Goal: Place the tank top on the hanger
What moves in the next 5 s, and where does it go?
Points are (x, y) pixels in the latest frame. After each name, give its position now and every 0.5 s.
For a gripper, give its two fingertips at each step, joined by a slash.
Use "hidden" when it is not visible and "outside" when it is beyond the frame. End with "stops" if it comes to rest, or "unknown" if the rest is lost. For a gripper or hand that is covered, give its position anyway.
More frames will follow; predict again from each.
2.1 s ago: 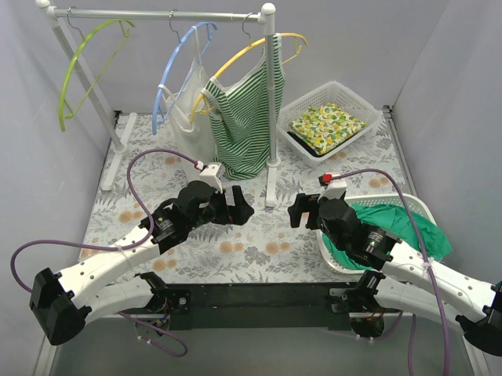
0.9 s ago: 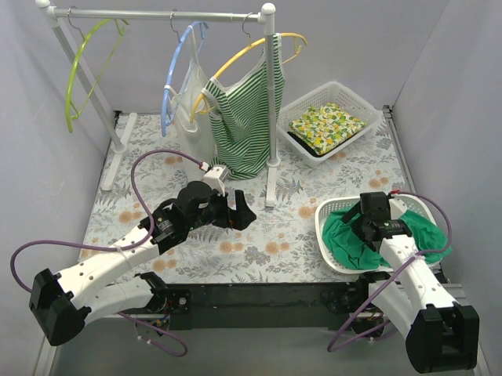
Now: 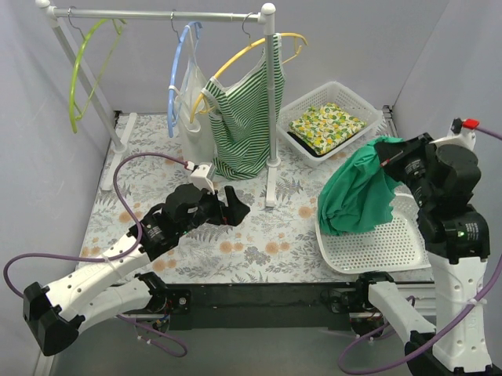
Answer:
green tank top: (358, 190) (328, 145) (259, 156) (248, 186) (256, 216) (256, 219) (256, 219) (254, 219) (255, 220) (260, 218) (262, 218)
robot's left gripper: (224, 204)/(249, 208) (219, 201)/(244, 204) (209, 198)/(235, 197) (205, 199)/(231, 198) (197, 224)/(222, 216) (183, 232)/(207, 217) (171, 222)/(193, 205) (172, 222)/(195, 206) (181, 220)/(205, 207) (195, 231)/(217, 220) (199, 235)/(215, 226)
robot's right gripper: (379, 144)/(379, 144) (349, 81)/(349, 81) (255, 84)/(255, 84) (293, 169)/(296, 170) (287, 204)/(301, 205) (239, 205)/(249, 201) (206, 225)/(215, 219) (214, 216)/(214, 216) (270, 187)/(270, 187) (299, 203)/(299, 203) (304, 239)/(304, 239)

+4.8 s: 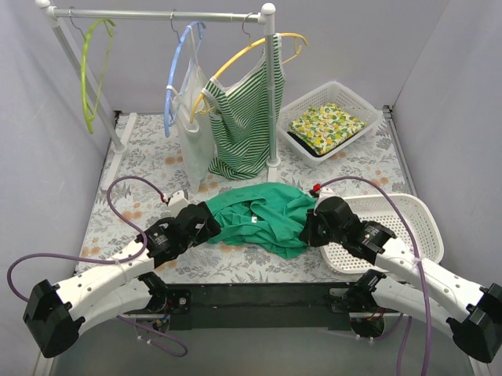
green tank top: (261, 218) (263, 218) (264, 218) (260, 195) (268, 149) (257, 175) (256, 209) (252, 216) stops
robot's left gripper: (199, 234)/(218, 224) (198, 240)/(212, 231) (204, 235)/(206, 234) (199, 161)/(200, 160) (186, 52)/(187, 52) (208, 107)/(209, 107) (212, 228)/(213, 227) (199, 221)/(211, 215) (187, 148)/(207, 150) (119, 72)/(146, 61) (31, 53)/(63, 35)
robot's right gripper: (301, 236)/(301, 236) (308, 235)/(308, 235) (315, 218)/(315, 218) (309, 152)/(309, 152) (345, 37)/(345, 37) (306, 114)/(306, 114) (290, 236)/(290, 236) (285, 243)/(293, 241) (283, 217)/(295, 213) (273, 219)/(284, 214) (263, 225)/(273, 220)

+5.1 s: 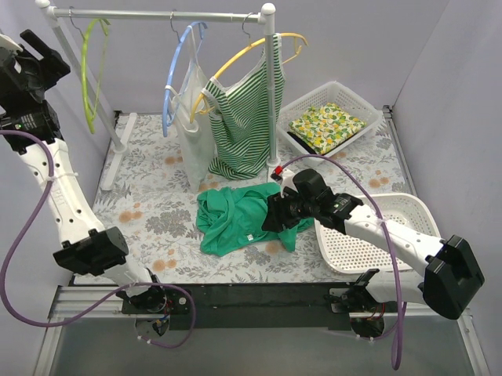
lime green hanger: (94, 69) (94, 69) (96, 69) (97, 70) (95, 72) (96, 70) (93, 69) (102, 65) (105, 67) (109, 72) (108, 94)
robot's left gripper: (33, 67)/(58, 52) (64, 80)/(83, 69) (75, 75)/(89, 69) (93, 74)/(104, 70) (92, 75)/(99, 72) (89, 81)/(96, 79) (86, 76)/(90, 75) (96, 72)/(100, 71) (93, 71)/(97, 71) (97, 81)/(101, 80) (96, 110)/(100, 109)

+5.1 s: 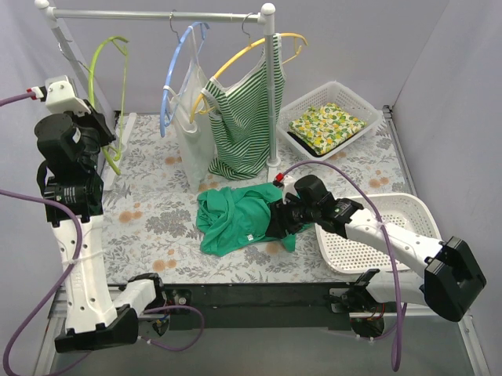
lime green hanger: (108, 99) (133, 91) (167, 60) (223, 127) (220, 170) (214, 196) (214, 206) (228, 206) (243, 207) (263, 201) (269, 197)
robot's left gripper: (97, 115)/(101, 114) (86, 124)/(90, 123) (130, 85)/(134, 86) (262, 139)/(265, 141) (200, 164)/(204, 165) (189, 198)/(192, 200) (190, 210)/(193, 212) (193, 215)/(196, 217) (208, 214)/(210, 216) (227, 206)/(230, 209) (239, 202)/(241, 204)
robot's right gripper: (266, 233)/(275, 227) (268, 229)/(278, 223) (283, 215)/(294, 209) (307, 208)/(320, 205) (298, 214)/(311, 211) (284, 212)/(296, 210) (289, 213)/(291, 213) (293, 196)/(293, 196) (286, 180)/(286, 180) (275, 174)/(275, 174) (272, 178)/(285, 173)

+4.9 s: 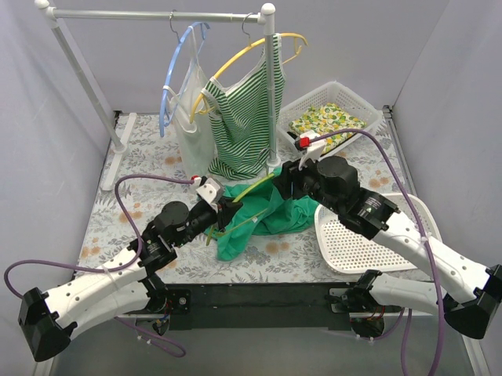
lime green hanger: (269, 196) (270, 199) (271, 199) (278, 202) (283, 206) (288, 208) (293, 207) (300, 204) (299, 199) (292, 191) (275, 192)
robot's left gripper: (240, 200)/(243, 202) (243, 202)/(245, 204) (243, 197)/(249, 203) (221, 180)/(242, 184) (215, 200)/(229, 199) (228, 216)/(241, 217) (224, 209)/(225, 209) (210, 217)/(211, 217) (220, 193)/(221, 193) (223, 175)/(224, 175) (227, 165)/(228, 165)
robot's right gripper: (272, 179)/(285, 172) (260, 173)/(272, 166) (264, 171)/(264, 171) (267, 176)/(267, 176) (273, 183)/(273, 183) (276, 186)/(276, 186) (283, 184)/(283, 184) (291, 179)/(291, 179) (285, 170)/(285, 170) (275, 164)/(275, 164) (262, 166)/(262, 166)

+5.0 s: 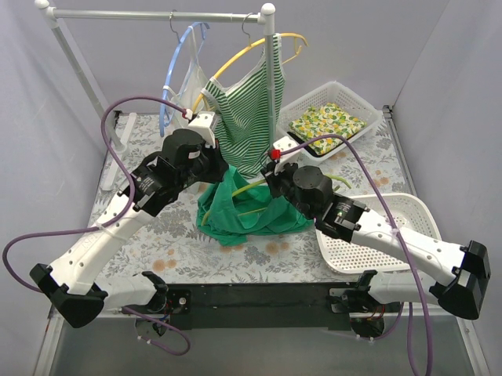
green tank top: (250, 210) (249, 209) (250, 210) (253, 192) (260, 195) (260, 233) (260, 233) (257, 233) (255, 233) (250, 232) (243, 230)
lime green hanger: (273, 192) (267, 184) (261, 177) (264, 143) (269, 139) (260, 191) (259, 190) (252, 192) (245, 194) (232, 193) (221, 190)
robot's left gripper: (227, 165)/(228, 165) (224, 157)/(226, 157) (203, 119)/(230, 122) (174, 90)/(203, 97) (164, 113)/(187, 122) (192, 183)/(208, 196) (199, 205)/(213, 221) (208, 216)/(213, 220) (207, 221)/(210, 224) (196, 217)/(198, 218) (177, 217)/(180, 218)
robot's right gripper: (263, 167)/(263, 167) (257, 158)/(257, 158) (259, 150)/(259, 150) (284, 88)/(284, 88) (260, 122)/(260, 122) (251, 160)/(251, 160) (246, 162)/(246, 162) (239, 163)/(239, 163) (230, 167)/(231, 167) (221, 172)/(233, 157) (236, 160)/(252, 146)

